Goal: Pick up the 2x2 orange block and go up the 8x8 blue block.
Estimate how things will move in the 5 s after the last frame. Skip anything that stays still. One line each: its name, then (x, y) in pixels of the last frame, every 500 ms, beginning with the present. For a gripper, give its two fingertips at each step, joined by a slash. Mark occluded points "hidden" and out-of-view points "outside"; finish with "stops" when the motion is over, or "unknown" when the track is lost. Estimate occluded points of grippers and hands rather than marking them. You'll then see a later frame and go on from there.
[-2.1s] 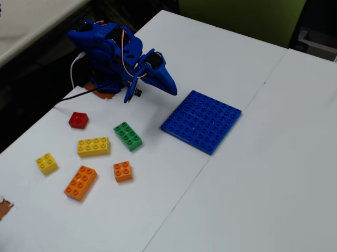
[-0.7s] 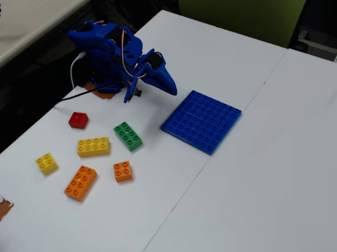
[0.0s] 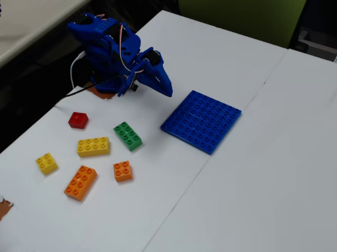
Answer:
small orange 2x2 block: (123, 171) (123, 171) (123, 171) (123, 171) (123, 171) (123, 171) (123, 171) (123, 171) (123, 171) (123, 167) (123, 160)
blue robot gripper: (170, 97)/(172, 94) (156, 100)/(158, 97) (129, 129)/(141, 125) (112, 149)/(131, 145) (112, 158)/(133, 154) (113, 167)/(135, 163) (113, 172)/(137, 168) (113, 173)/(137, 169) (114, 173)/(134, 169) (114, 169)/(133, 165) (114, 163)/(132, 157)

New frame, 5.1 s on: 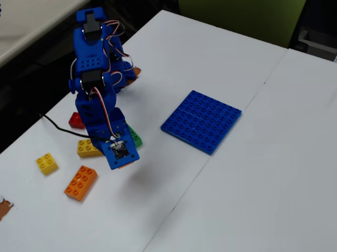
small orange 2x2 block: (123, 159) (146, 124) (170, 108) (193, 92) (202, 89) (201, 97) (200, 101) (201, 101) (202, 100) (201, 99) (201, 97)
blue robot gripper: (114, 161)/(132, 155) (137, 130)/(154, 119) (161, 115)/(176, 103) (186, 99)/(198, 86) (195, 97)/(206, 84) (194, 104)/(205, 91) (194, 109)/(204, 95) (194, 108)/(205, 95) (195, 108)/(205, 95) (194, 106)/(205, 93) (194, 104)/(204, 91)

